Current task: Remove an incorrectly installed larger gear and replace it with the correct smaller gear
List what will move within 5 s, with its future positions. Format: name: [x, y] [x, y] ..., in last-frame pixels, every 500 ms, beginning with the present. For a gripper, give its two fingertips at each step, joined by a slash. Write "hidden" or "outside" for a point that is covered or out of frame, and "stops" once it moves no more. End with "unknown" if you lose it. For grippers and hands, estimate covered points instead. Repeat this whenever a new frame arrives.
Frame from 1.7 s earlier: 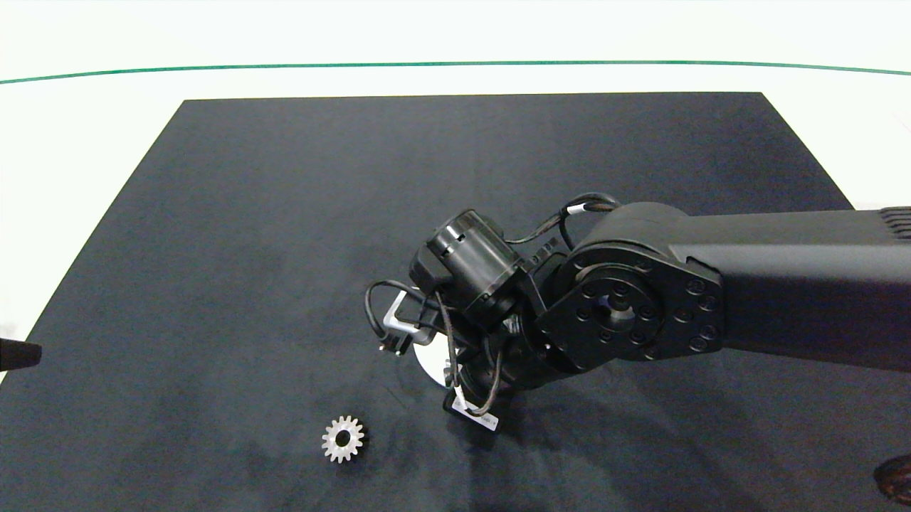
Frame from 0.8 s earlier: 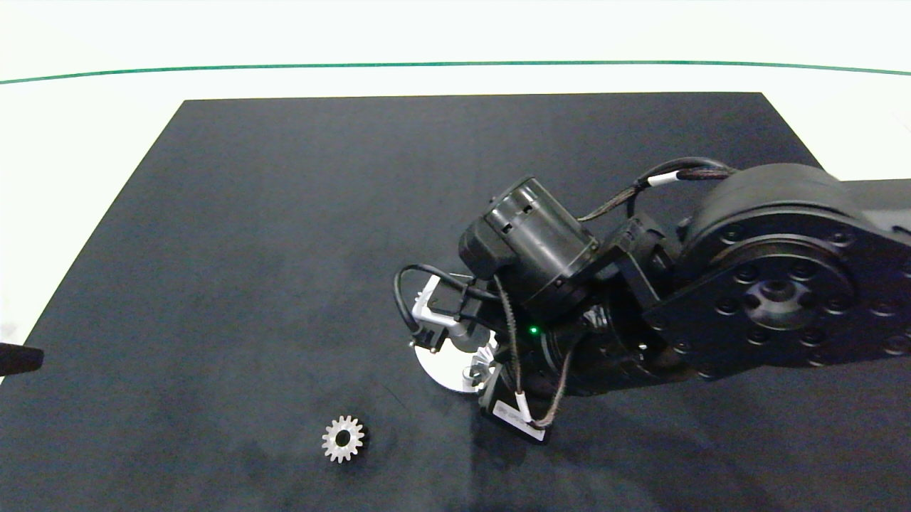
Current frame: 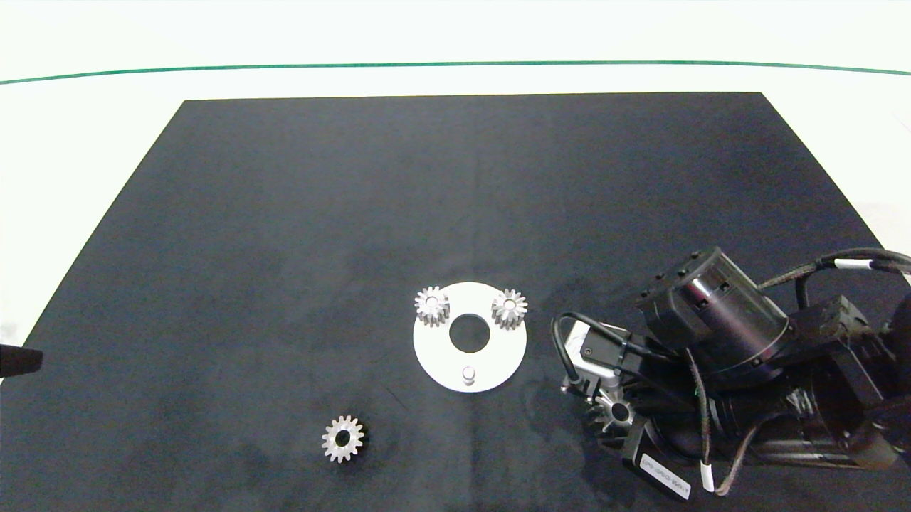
larger silver gear: [618, 411] [623, 427] [627, 434] stops
robot's left gripper: outside/[22, 354] outside/[24, 356] outside/[24, 357] outside/[25, 357] outside/[48, 356] [42, 362]/[158, 361] [137, 374]/[247, 375] [190, 382]/[300, 386] [243, 409]/[350, 411] [270, 424]/[373, 434] [280, 419]/[380, 427]
robot's right gripper: [609, 412]/[609, 412] [617, 431]/[617, 431] [605, 478]/[637, 395] [600, 471]/[633, 387] [591, 417]/[636, 337] [664, 316]/[747, 279] [709, 307]/[802, 287] [715, 309]/[809, 293] stops

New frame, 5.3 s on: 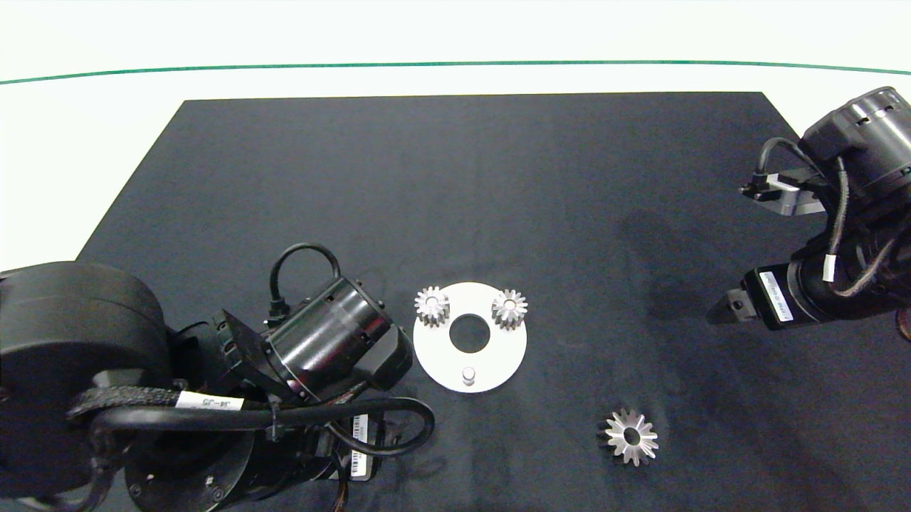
robot's left gripper: [291, 422]/[388, 429] [291, 426]/[385, 431] [300, 433]/[384, 437] [314, 433]/[383, 436] [321, 435]/[376, 437] [332, 432]/[372, 434] [342, 435]/[368, 437] [347, 437]/[364, 438] [354, 445]/[363, 445] [367, 434]/[367, 434] [391, 414]/[391, 414]
robot's right gripper: [712, 311]/[804, 296] [711, 314]/[804, 298] [712, 316]/[804, 300] [708, 317]/[799, 300] [700, 320]/[790, 302] [698, 322]/[787, 305] [699, 321]/[789, 304] [701, 321]/[790, 303] [704, 319]/[794, 302] [709, 314]/[802, 297] [734, 302]/[832, 288]

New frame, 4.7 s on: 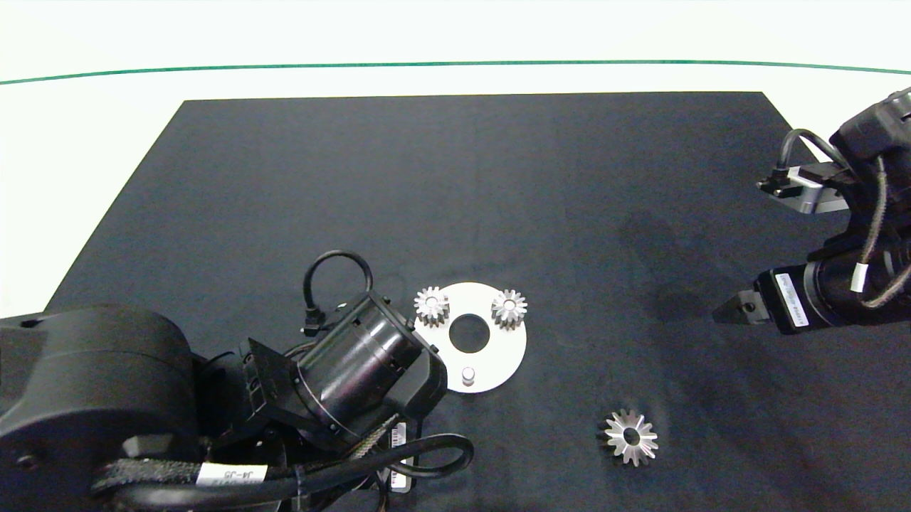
robot's left gripper: [381, 426]/[381, 426] [415, 400]/[415, 400] [462, 380]/[462, 380] [472, 372]/[472, 372] [466, 370]/[466, 370] [469, 365]/[469, 365] [462, 361]/[462, 361] [464, 364]/[464, 364] [465, 364]/[465, 364] [469, 363]/[469, 363] [451, 360]/[486, 371]
robot's right gripper: [716, 310]/[811, 294] [766, 292]/[870, 279] [818, 274]/outside [828, 269]/outside stops

